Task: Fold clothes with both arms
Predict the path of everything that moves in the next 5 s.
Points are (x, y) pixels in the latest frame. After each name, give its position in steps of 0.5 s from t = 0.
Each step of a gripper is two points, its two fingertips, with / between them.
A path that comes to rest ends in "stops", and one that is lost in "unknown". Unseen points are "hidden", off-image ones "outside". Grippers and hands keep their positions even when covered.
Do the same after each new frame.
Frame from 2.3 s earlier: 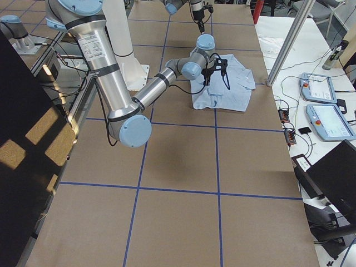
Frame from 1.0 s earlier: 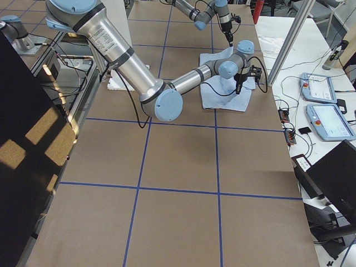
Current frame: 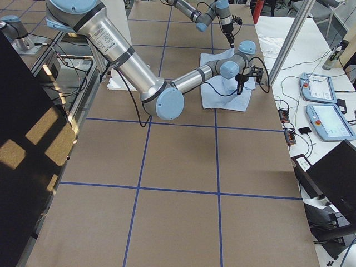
light blue shirt: (226, 82) (226, 83) (226, 83) (226, 83) (226, 83) (226, 83) (226, 83) (226, 83) (226, 83) (218, 88) (207, 94)
robot's left gripper: (232, 48)/(232, 48) (232, 46)/(233, 48) (227, 40)/(231, 43) (226, 39)/(230, 41) (226, 39)/(229, 41) (226, 39)/(229, 41) (225, 39)/(229, 41) (225, 39)/(229, 41) (226, 39)/(229, 40) (224, 37)/(228, 38) (221, 37)/(225, 38)
robot's right gripper: (238, 94)/(238, 94) (240, 92)/(239, 98) (233, 91)/(232, 103) (213, 97)/(213, 108) (205, 101)/(205, 110) (206, 104)/(206, 110) (206, 105)/(206, 111) (205, 106)/(205, 109) (205, 106)/(205, 106) (194, 108)/(194, 108) (166, 102)/(166, 102)

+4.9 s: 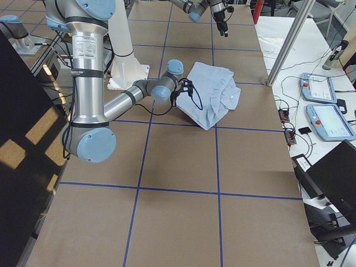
light blue shirt: (209, 93) (195, 96) (181, 98) (174, 99) (174, 99) (174, 99) (174, 99) (174, 99) (174, 99) (177, 97) (190, 89)
robot's left gripper: (222, 37)/(226, 38) (218, 38)/(222, 38) (216, 40)/(219, 41) (203, 51)/(206, 52) (191, 62)/(195, 66) (192, 66)/(196, 70) (192, 66)/(195, 70) (191, 67)/(194, 71) (191, 70)/(191, 71) (197, 66)/(197, 67) (214, 60)/(214, 60)
robot's right gripper: (171, 104)/(171, 104) (137, 93)/(137, 93) (138, 89)/(139, 93) (163, 85)/(163, 97) (175, 83)/(175, 96) stops

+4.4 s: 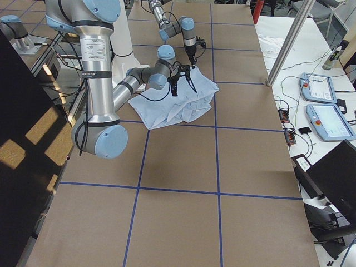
light blue shirt: (174, 99) (187, 91) (197, 86) (198, 86) stops
robot's left gripper: (194, 68)/(194, 68) (209, 60)/(209, 60) (227, 66)/(227, 66) (235, 67)/(235, 67) (236, 63)/(239, 66) (230, 52)/(232, 56) (221, 44)/(223, 47) stops
robot's right gripper: (176, 83)/(176, 96) (177, 83)/(177, 96) (177, 84)/(177, 96) (178, 84)/(178, 97) (178, 83)/(179, 95) (174, 82)/(175, 94) (170, 81)/(172, 89) (169, 87)/(172, 94) (168, 91)/(172, 97) (172, 93)/(175, 99) (174, 100)/(178, 107)

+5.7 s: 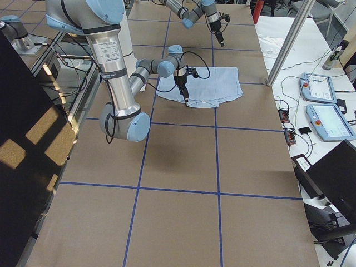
robot's left gripper: (220, 44)/(222, 47) (219, 45)/(222, 48) (217, 46)/(219, 49) (195, 49)/(198, 52) (176, 59)/(180, 62) (167, 63)/(171, 66) (162, 66)/(165, 69) (162, 67)/(165, 70) stops
robot's right gripper: (182, 96)/(186, 102) (188, 86)/(193, 93) (191, 82)/(195, 90) (187, 76)/(190, 86) (181, 74)/(182, 86) stops

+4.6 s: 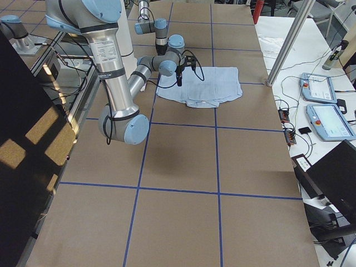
robot's right gripper: (179, 75)/(180, 86) (179, 75)/(180, 86) (180, 75)/(180, 86) (178, 77)/(177, 88) (169, 81)/(164, 91) (166, 86)/(159, 94) (162, 89)/(155, 96) stops

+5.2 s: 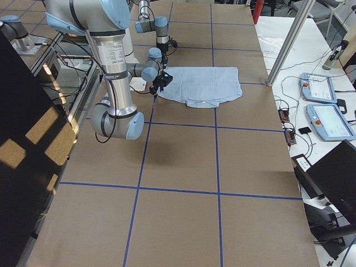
light blue shirt: (200, 86) (200, 86) (200, 86) (200, 86) (200, 86) (200, 86) (201, 86) (201, 86) (201, 85) (198, 83) (193, 82)
robot's left gripper: (164, 69)/(164, 69) (164, 69)/(164, 69) (164, 69)/(164, 69) (164, 69)/(164, 69) (164, 69)/(164, 69) (164, 69)/(164, 69) (164, 69)/(164, 69) (165, 70)/(165, 70) (165, 67)/(165, 67) (162, 59)/(162, 59) (155, 50)/(155, 50)
robot's right gripper: (162, 91)/(156, 97) (161, 91)/(156, 97) (161, 92)/(156, 96) (161, 91)/(157, 94) (161, 91)/(158, 95) (161, 91)/(158, 95) (162, 92)/(160, 94) (162, 91)/(162, 92) (162, 88)/(162, 88) (161, 82)/(161, 82) (154, 71)/(153, 71)

